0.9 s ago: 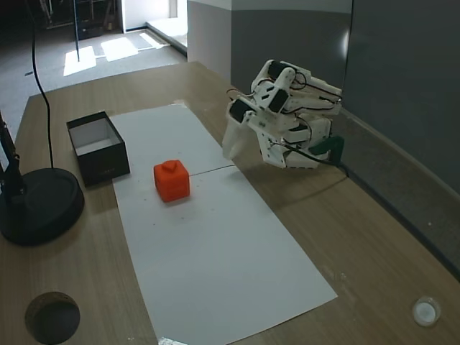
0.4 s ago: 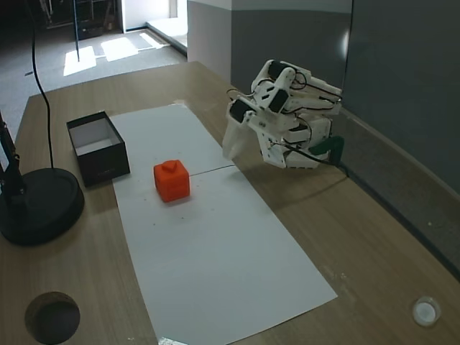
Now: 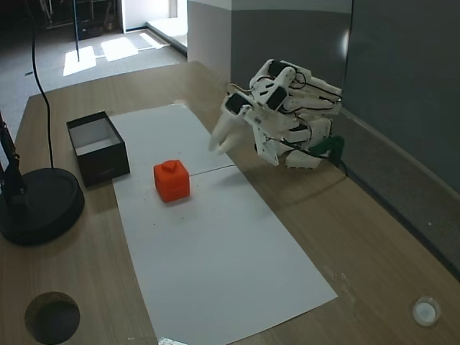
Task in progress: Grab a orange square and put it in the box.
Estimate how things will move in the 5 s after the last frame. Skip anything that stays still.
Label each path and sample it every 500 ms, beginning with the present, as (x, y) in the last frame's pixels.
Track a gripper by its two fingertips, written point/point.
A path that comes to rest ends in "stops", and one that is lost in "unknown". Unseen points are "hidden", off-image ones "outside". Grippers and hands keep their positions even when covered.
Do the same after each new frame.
orange cube block: (172, 181) (172, 181) (172, 181) (174, 181) (165, 167) (138, 145) (104, 125) (93, 127) (103, 151) stops
white robot gripper: (211, 150)/(219, 153) (186, 103)/(211, 127) (150, 158)/(193, 159) (154, 174)/(187, 172) (149, 167)/(176, 164) (126, 143)/(150, 143) (93, 119)/(116, 125) (82, 121)/(104, 129) (78, 114)/(107, 124) (130, 71)/(143, 78) (184, 53)/(187, 58)

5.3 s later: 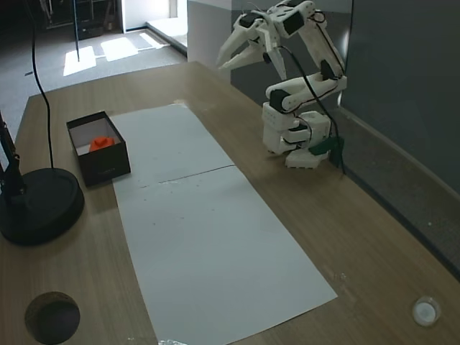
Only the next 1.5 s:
white robot gripper: (217, 65)/(220, 70) (225, 75)/(227, 81) (224, 110)/(227, 115) (223, 145)/(227, 148)

